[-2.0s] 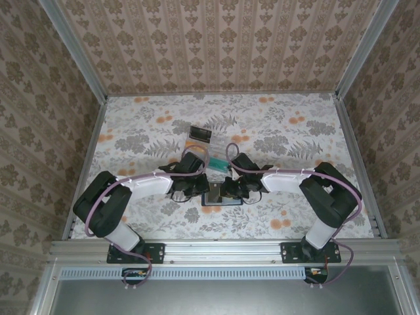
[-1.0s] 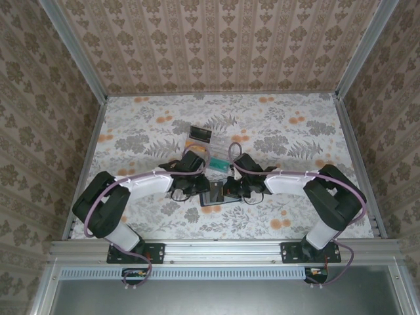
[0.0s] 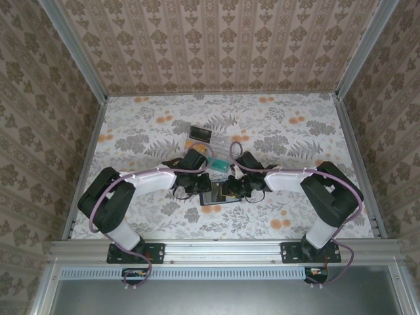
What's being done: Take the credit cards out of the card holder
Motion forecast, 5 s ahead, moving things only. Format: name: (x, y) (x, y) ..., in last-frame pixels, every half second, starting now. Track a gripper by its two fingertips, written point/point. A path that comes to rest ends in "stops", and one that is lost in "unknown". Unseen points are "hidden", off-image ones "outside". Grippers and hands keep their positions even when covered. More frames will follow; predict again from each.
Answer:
black credit card: (219, 192) (219, 190) (220, 167) (222, 146) (222, 142) (222, 139) (220, 136) (216, 130) (206, 131) (200, 130) (199, 131)
robot's left gripper: (207, 190)/(209, 189) (207, 189)/(209, 189) (205, 180)/(211, 179) (202, 153)/(214, 149) (211, 141)/(215, 139) (209, 137)/(215, 133) (216, 134)/(218, 133) (215, 127)/(215, 127) (189, 145)/(200, 136) (160, 168)/(178, 156) (157, 176)/(175, 164)
robot's right gripper: (222, 193)/(226, 194) (225, 191)/(225, 191) (231, 177)/(231, 177) (227, 150)/(227, 150) (229, 141)/(229, 141) (229, 141)/(229, 141) (227, 138)/(227, 138) (223, 133)/(223, 133) (212, 133)/(212, 133) (203, 130)/(204, 130) (203, 129)/(204, 129)

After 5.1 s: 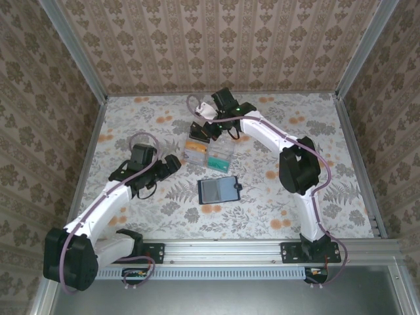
robot's left gripper: (158, 177)/(176, 165) (161, 175)/(178, 163) (163, 175)/(179, 163) (163, 176)/(180, 164) (167, 178)/(185, 167) (180, 182)/(195, 175) (196, 188)/(205, 185) (202, 190)/(207, 188) (200, 190)/(206, 188) (191, 188)/(199, 184) (191, 190)/(199, 186)
robot's right gripper: (204, 131)/(204, 130) (205, 131)/(206, 130) (205, 133)/(208, 129) (217, 132)/(228, 126) (229, 186)/(241, 185) (230, 197)/(239, 197) (229, 194)/(237, 194) (228, 193)/(229, 193) (230, 194)/(234, 194) (215, 193)/(227, 191) (217, 195)/(224, 193)

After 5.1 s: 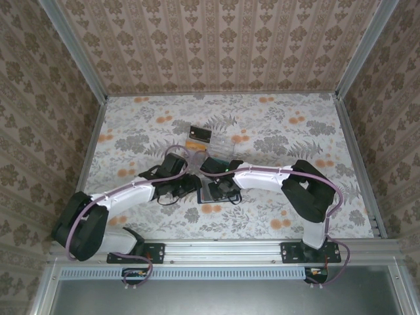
robot's left gripper: (193, 189)/(200, 186) (198, 188)/(204, 185) (203, 189)/(209, 187) (208, 185)/(213, 183) (223, 182)/(229, 179) (209, 177)/(218, 173) (176, 186)/(190, 178) (176, 188)/(190, 180) (193, 189)/(202, 184) (203, 191)/(210, 188) (205, 192)/(211, 189)
robot's right gripper: (218, 195)/(224, 193) (218, 195)/(225, 193) (218, 195)/(224, 193) (220, 185)/(229, 184) (235, 174)/(246, 174) (230, 176)/(241, 176) (211, 188)/(222, 188) (217, 191)/(227, 190) (219, 191)/(228, 190) stops

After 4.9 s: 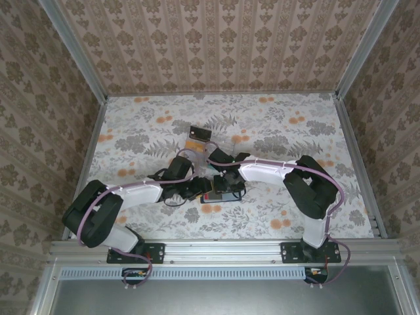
dark blue card holder: (221, 189) (221, 189) (220, 189) (211, 191) stops
red credit card: (211, 190) (211, 190) (209, 190) (201, 192) stops
robot's left gripper: (204, 193)/(211, 189) (207, 192)/(213, 189) (210, 190)/(211, 190) (202, 189)/(206, 188) (209, 189)/(219, 185) (199, 188)/(206, 184) (204, 191)/(208, 188) stops
robot's right gripper: (220, 191)/(228, 190) (221, 190)/(228, 190) (220, 188)/(228, 188) (218, 168)/(230, 169) (225, 166)/(237, 168) (220, 180)/(226, 180) (217, 186)/(220, 186) stops

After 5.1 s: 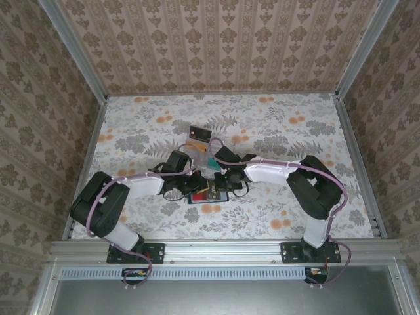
black VIP card: (213, 190) (205, 189) (201, 171) (196, 150) (196, 148) (196, 146) (200, 137) (201, 130) stops
robot's left gripper: (208, 187)/(208, 187) (201, 186)/(201, 186) (190, 173)/(190, 173) (189, 151)/(189, 151) (185, 143)/(185, 143) (184, 147)/(184, 146) (168, 173)/(181, 159) (164, 179)/(180, 165) (164, 180)/(181, 167) stops
robot's right gripper: (218, 189)/(221, 189) (219, 188)/(222, 188) (211, 164)/(223, 165) (200, 150)/(207, 156) (197, 144)/(199, 149) (198, 144)/(198, 144) (212, 136)/(213, 136) (205, 127)/(206, 127) (201, 127)/(201, 127) (202, 129)/(202, 129) (202, 134)/(205, 129)

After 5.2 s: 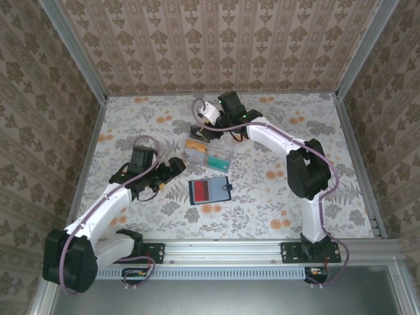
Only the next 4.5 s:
robot's left gripper: (166, 180)/(183, 168) (168, 180)/(184, 168) (168, 179)/(184, 167) (172, 180)/(187, 170) (189, 188)/(196, 185) (190, 191)/(195, 188) (192, 190)/(196, 188) (192, 190)/(196, 188) (190, 191)/(194, 189) (194, 188)/(196, 186)
robot's right gripper: (201, 131)/(206, 124) (207, 142)/(220, 134) (204, 178)/(214, 177) (205, 185)/(210, 186) (205, 187)/(209, 188) (205, 188)/(208, 189) (205, 188)/(207, 188) (207, 188)/(207, 188) (211, 186)/(211, 186) (213, 187)/(213, 187)

